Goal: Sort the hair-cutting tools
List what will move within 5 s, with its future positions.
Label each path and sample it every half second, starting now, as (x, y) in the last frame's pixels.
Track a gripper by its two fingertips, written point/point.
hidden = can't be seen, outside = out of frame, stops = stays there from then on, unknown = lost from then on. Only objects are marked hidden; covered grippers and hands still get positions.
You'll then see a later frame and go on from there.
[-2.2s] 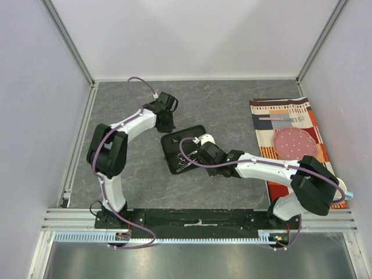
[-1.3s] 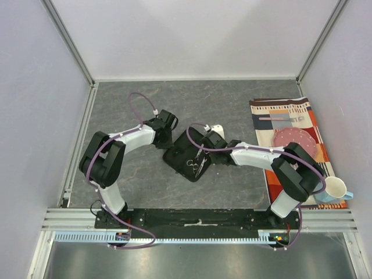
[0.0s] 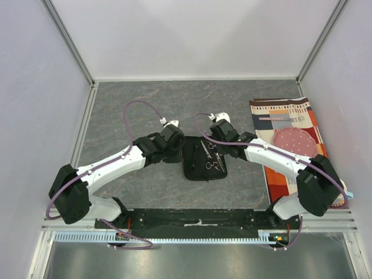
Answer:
robot's left gripper: (181, 159)/(181, 159) (191, 156)/(191, 156) (191, 158)/(191, 158) (191, 158)/(191, 158) (191, 158)/(191, 158) (191, 158)/(191, 158) (179, 153)/(185, 153) (178, 163)/(185, 162) (183, 161)/(190, 159) (185, 155)/(191, 153) (190, 151)/(190, 151)
robot's right gripper: (222, 147)/(222, 147) (214, 157)/(214, 157) (208, 164)/(208, 164) (204, 169)/(204, 169) (203, 173)/(203, 173) (209, 183)/(209, 183) (208, 173)/(214, 171) (215, 165)/(222, 164) (220, 169)/(227, 167) (220, 169)/(227, 167) (221, 171)/(224, 170)

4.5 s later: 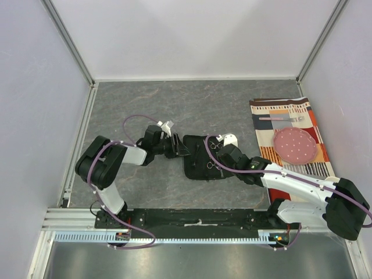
black zippered scissor case: (205, 158) (201, 161) (197, 164) (194, 165) (193, 166) (191, 166) (191, 165) (190, 163) (187, 163) stops
robot's left gripper: (186, 154)/(191, 153) (190, 151)/(190, 151) (181, 156)/(181, 156) (178, 157)/(178, 157) (177, 157)/(177, 157) (176, 158)/(176, 158) (175, 156)/(175, 156) (173, 151)/(177, 150) (171, 149)/(176, 148) (168, 149)/(174, 148) (158, 157)/(158, 157)
robot's right gripper: (220, 169)/(227, 167) (221, 171)/(223, 170) (209, 175)/(209, 175) (195, 178)/(195, 178) (192, 180)/(192, 180) (192, 184)/(192, 184) (196, 188)/(196, 188) (217, 153)/(221, 153) (213, 158)/(213, 158) (206, 157)/(206, 157) (205, 157)/(205, 157)

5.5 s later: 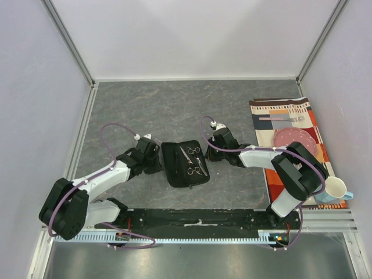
robot's left gripper: (162, 169)/(162, 169) (174, 163)/(174, 163) (182, 163)/(182, 163) (188, 161)/(188, 161) (190, 161)/(190, 161) (190, 161)/(190, 161) (190, 161)/(190, 161) (190, 161)/(190, 161) (181, 164)/(188, 163) (178, 171)/(186, 170) (183, 163)/(191, 161)
robot's right gripper: (205, 157)/(205, 157) (202, 158)/(202, 158) (201, 158)/(201, 158) (199, 158)/(199, 158) (203, 163)/(208, 162) (201, 163)/(209, 161) stops

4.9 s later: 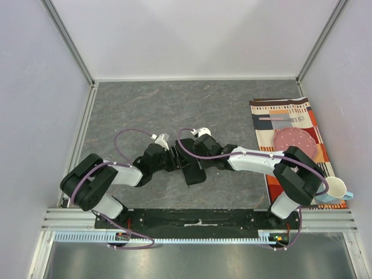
black zippered scissor case: (191, 162) (192, 159) (194, 158) (195, 156) (193, 142) (187, 138) (184, 133) (184, 130) (185, 129) (185, 130) (184, 132)
robot's left gripper: (183, 164)/(191, 162) (186, 160)/(193, 158) (193, 159)/(197, 158) (197, 158)/(199, 157) (192, 144)/(196, 144) (184, 140)/(188, 140) (183, 131)/(188, 131) (184, 129)/(189, 130) (185, 127)/(190, 128) (185, 128)/(190, 129) (183, 131)/(188, 132)
robot's right gripper: (199, 163)/(206, 161) (199, 163)/(206, 161) (200, 163)/(206, 161) (201, 162)/(208, 160) (191, 180)/(198, 176) (184, 179)/(189, 175) (177, 173)/(182, 167) (175, 168)/(180, 163) (175, 165)/(179, 161) (177, 164)/(179, 162) (178, 165)/(178, 165)

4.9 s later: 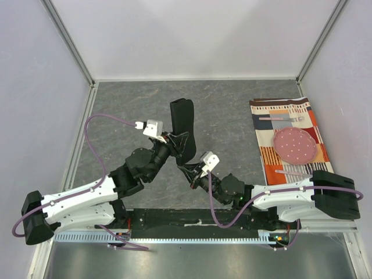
black zippered scissor case: (184, 132) (183, 132) (184, 133) (185, 139) (184, 154) (183, 163) (186, 160) (187, 158) stops
robot's left gripper: (184, 131)/(188, 132) (182, 133)/(187, 134) (182, 131)/(187, 133) (185, 136)/(190, 138) (185, 157)/(189, 159) (181, 167)/(185, 169) (186, 163)/(190, 166) (186, 161)/(191, 163) stops
robot's right gripper: (178, 165)/(178, 165) (180, 167)/(180, 167) (183, 171)/(183, 171) (190, 168)/(190, 168) (199, 166)/(199, 166) (198, 170)/(203, 163) (188, 189)/(193, 179) (188, 189)/(192, 179) (184, 190)/(188, 180) (180, 191)/(183, 183) (180, 185)/(180, 185)

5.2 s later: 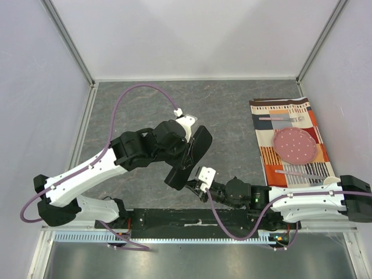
black zippered scissor case: (188, 158) (188, 167) (189, 170) (191, 172) (192, 175) (194, 180) (196, 185) (201, 174) (208, 149) stops
robot's left gripper: (188, 160)/(193, 162) (188, 169)/(192, 171) (187, 171)/(191, 174) (192, 172)/(196, 176) (192, 178)/(195, 181) (191, 188)/(194, 191) (195, 191)/(198, 194) (195, 172)/(199, 174) (208, 154)/(212, 154) (198, 151)/(214, 151) (173, 114)/(193, 114)
robot's right gripper: (182, 184)/(182, 184) (194, 174)/(194, 174) (210, 154)/(210, 154) (216, 153)/(216, 153) (220, 152)/(220, 152) (213, 156)/(213, 156) (211, 154)/(211, 153) (228, 139)/(242, 124) (215, 152)/(236, 144) (213, 161)/(234, 155) (214, 136)/(236, 134)

